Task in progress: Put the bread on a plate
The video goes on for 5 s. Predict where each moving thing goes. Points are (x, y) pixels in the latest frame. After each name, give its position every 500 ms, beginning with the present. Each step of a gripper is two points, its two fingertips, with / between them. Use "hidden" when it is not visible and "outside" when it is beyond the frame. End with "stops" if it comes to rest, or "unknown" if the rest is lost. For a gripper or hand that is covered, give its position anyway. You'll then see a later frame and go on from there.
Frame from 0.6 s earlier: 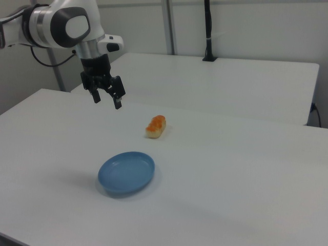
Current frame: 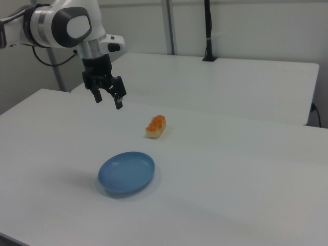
gripper: (119, 108)/(100, 102) (119, 108)/(100, 102) (122, 108)/(103, 102) (122, 108)/(104, 102) (122, 109)/(104, 103) (127, 107)/(109, 101) (140, 103)/(122, 97) (157, 109)/(139, 103) (161, 121)/(144, 117) (167, 128)/(150, 123) (163, 130)/(147, 126)

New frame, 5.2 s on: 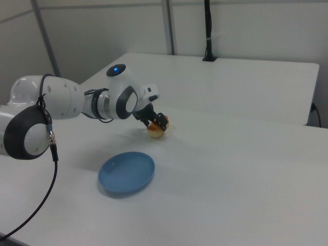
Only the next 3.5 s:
bread roll: (158, 126) (159, 118) (153, 114) (136, 117) (129, 131) (127, 148) (125, 165) (124, 169)
gripper: (164, 130)/(148, 125) (161, 128)/(155, 126) (160, 111)/(154, 110) (139, 116)/(132, 115) (129, 140)/(121, 138) (129, 157)/(120, 155) (134, 166)/(116, 161) (131, 150)/(112, 144)

